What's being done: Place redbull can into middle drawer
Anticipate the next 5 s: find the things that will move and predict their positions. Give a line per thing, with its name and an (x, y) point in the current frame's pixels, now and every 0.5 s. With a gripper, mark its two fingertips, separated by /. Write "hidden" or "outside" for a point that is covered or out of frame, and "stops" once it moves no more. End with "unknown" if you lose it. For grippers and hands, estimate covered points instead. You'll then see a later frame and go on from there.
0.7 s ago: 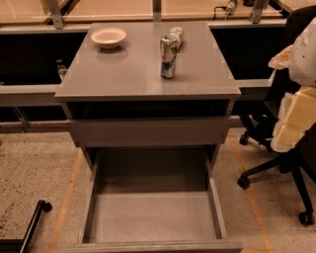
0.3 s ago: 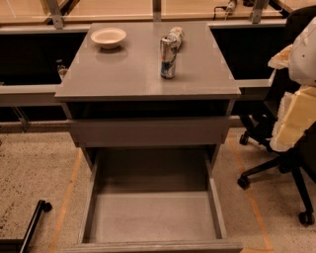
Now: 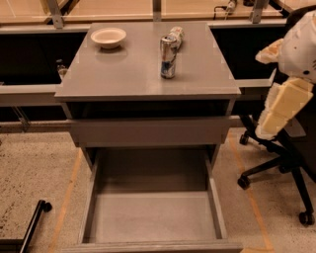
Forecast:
silver and blue Red Bull can: (168, 56) (168, 56) (168, 56) (168, 56) (168, 56) (168, 56) (168, 56) (168, 56) (168, 56) (171, 56) (178, 61)
robot gripper: (262, 134)/(258, 58) (226, 105)/(230, 42) (214, 94)/(221, 37) (209, 93)/(219, 37) (197, 89)/(213, 38) (182, 83)/(204, 39) (170, 77)/(195, 40) (159, 72)/(184, 42) (156, 66)/(176, 45) (159, 60)/(172, 47) (166, 66)/(178, 51)

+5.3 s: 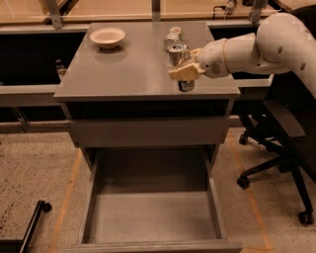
silver and blue Red Bull can: (182, 67) (190, 90) (191, 110) (181, 128) (171, 154) (165, 172) (161, 176) (146, 188) (132, 201) (126, 205) (120, 209)
robot gripper: (171, 74)/(183, 56) (179, 101)/(189, 77) (179, 120)/(191, 96) (170, 138)/(180, 116) (161, 163)/(170, 143) (156, 180)/(165, 163) (152, 184)/(160, 168) (137, 196)/(145, 180) (125, 210)/(131, 192) (119, 213)/(126, 196) (114, 217)/(120, 200)

